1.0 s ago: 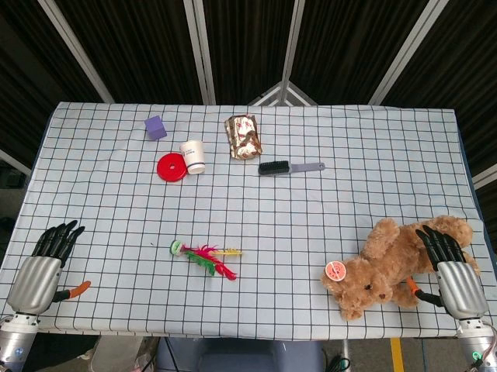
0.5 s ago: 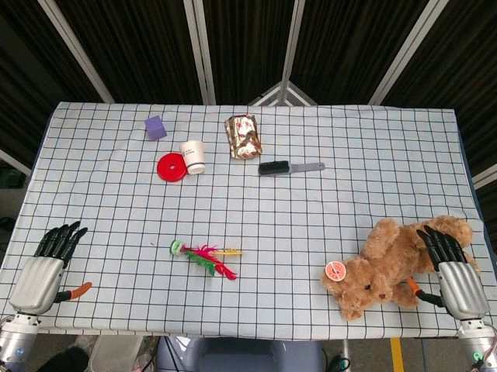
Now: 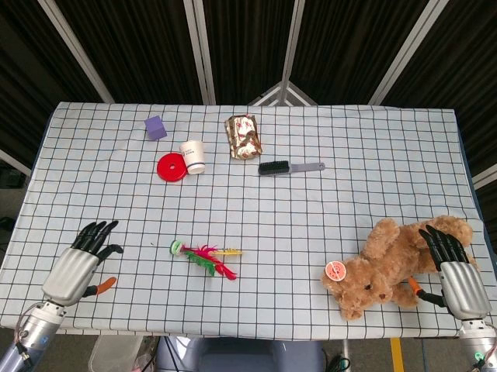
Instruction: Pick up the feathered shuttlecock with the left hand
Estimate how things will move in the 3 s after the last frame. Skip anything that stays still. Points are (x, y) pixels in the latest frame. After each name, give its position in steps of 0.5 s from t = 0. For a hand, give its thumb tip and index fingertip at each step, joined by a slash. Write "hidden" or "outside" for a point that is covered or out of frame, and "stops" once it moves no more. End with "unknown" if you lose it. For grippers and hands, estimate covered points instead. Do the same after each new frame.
colorful feathered shuttlecock: (203, 258) (203, 258) (203, 258) (203, 258) (201, 257) (182, 247) (169, 239)
left robot hand: (115, 279)/(122, 251) (168, 272)/(175, 253) (196, 271)/(202, 258) (211, 270)/(214, 263) (210, 264)/(210, 261) (182, 250)/(181, 247) (151, 243)/(150, 240)

